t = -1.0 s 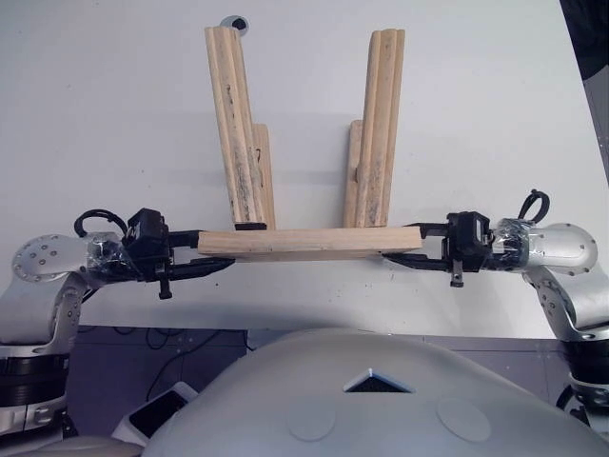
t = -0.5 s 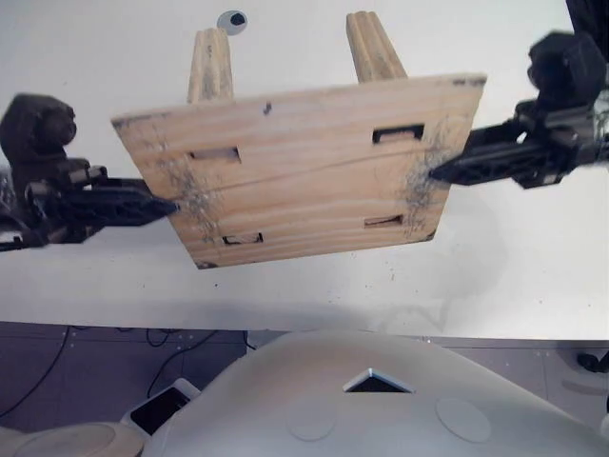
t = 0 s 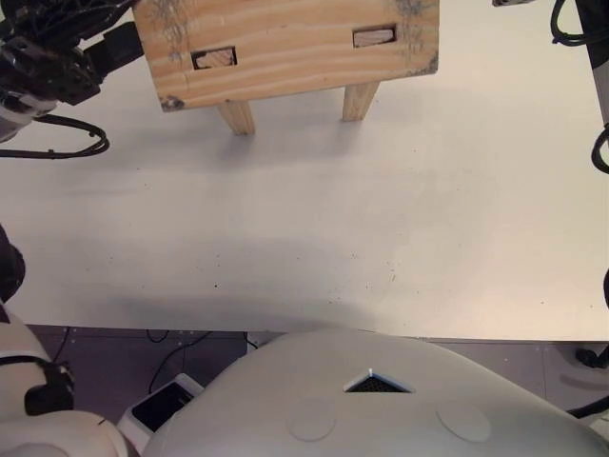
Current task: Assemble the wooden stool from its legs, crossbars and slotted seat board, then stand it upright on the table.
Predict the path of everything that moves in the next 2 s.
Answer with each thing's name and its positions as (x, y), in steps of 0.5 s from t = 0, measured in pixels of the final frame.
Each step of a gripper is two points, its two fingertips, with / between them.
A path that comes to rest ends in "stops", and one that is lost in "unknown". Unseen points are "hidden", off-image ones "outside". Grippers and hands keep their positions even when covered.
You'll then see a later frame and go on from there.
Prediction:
wooden stool: (287, 23) (262, 29) (254, 29) (255, 29) (304, 25)
left gripper: (146, 0)/(164, 24) (135, 0)/(174, 12) (132, 0)/(194, 26) (127, 48)/(154, 27) (183, 62)/(205, 25)
right gripper: outside outside outside (469, 45)/(444, 10) (440, 37)/(403, 17)

